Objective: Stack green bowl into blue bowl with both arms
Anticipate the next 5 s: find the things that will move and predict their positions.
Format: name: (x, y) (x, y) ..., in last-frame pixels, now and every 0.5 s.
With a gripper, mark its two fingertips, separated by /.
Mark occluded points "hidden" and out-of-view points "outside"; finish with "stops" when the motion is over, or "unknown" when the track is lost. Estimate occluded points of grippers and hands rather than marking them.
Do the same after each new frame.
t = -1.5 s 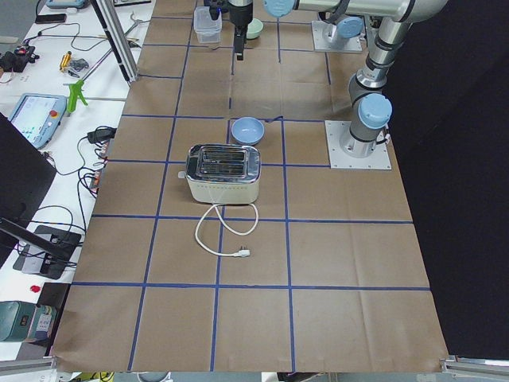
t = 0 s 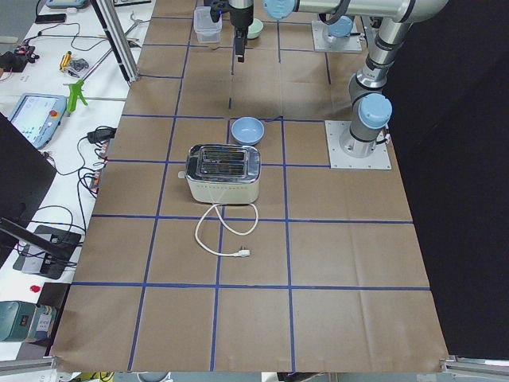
blue bowl: (247, 131) (247, 131) (247, 131) (247, 131) (247, 131) (242, 114) (237, 94) (234, 82) (234, 78) (234, 74) (234, 73)
right gripper: (241, 62)/(241, 57) (246, 87)/(246, 81) (250, 108)/(249, 103) (250, 123)/(248, 117) (249, 123)/(248, 119) (245, 105)/(244, 102) (240, 85)/(239, 82) (236, 71)/(236, 68) (235, 66)/(235, 62) (233, 60)/(233, 56) (238, 59)/(238, 54)

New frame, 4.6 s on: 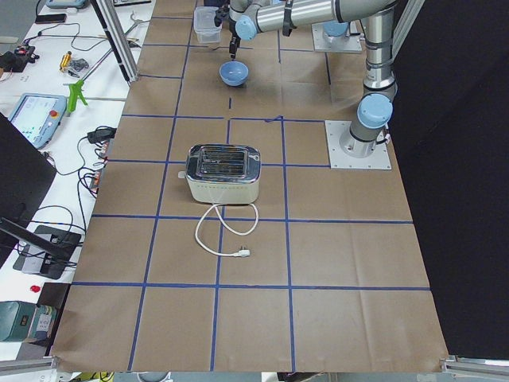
green bowl: hidden hidden (237, 30) (239, 48) (238, 56) (237, 62) (236, 68) stops
right gripper: (233, 59)/(233, 54) (240, 59)/(240, 54) (246, 59)/(246, 54) stops
left gripper: outside outside (241, 23)/(241, 20) (242, 41)/(242, 38) (242, 49)/(242, 46) (241, 55)/(241, 52) (240, 60)/(240, 57) (235, 58)/(235, 54) (232, 54)/(232, 49) (238, 36)/(238, 32) (242, 25)/(242, 21)

